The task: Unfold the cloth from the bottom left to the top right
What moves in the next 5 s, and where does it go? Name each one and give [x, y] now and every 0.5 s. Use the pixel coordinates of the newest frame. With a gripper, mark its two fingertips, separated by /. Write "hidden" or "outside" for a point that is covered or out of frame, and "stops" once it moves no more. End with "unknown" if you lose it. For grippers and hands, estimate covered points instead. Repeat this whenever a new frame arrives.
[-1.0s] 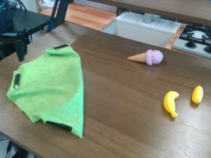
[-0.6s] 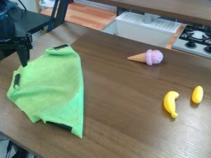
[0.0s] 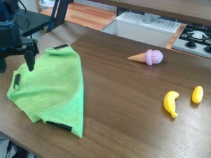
green cloth: [51, 90] [51, 90] [51, 90] [51, 90] [50, 90] [50, 91] [55, 93] [61, 93] [68, 91] [76, 89] [72, 91]
black robot gripper: [2, 73]/[31, 71] [6, 76]/[33, 75] [7, 79]/[31, 79] [8, 83]/[29, 82] [13, 83]/[25, 84] [14, 80]/[21, 81] [27, 76]/[33, 76] [54, 73]/[60, 73] [72, 69]/[79, 70] [77, 62]/[83, 63] [55, 59]/[62, 59]

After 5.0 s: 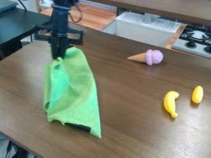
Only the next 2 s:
green cloth: [72, 91] [68, 90] [74, 87] [80, 84] [85, 82]
black robot gripper: [55, 59]/[62, 59] [43, 60]/[49, 60] [69, 58]/[76, 58] [96, 56]/[102, 57] [123, 54]/[129, 55]

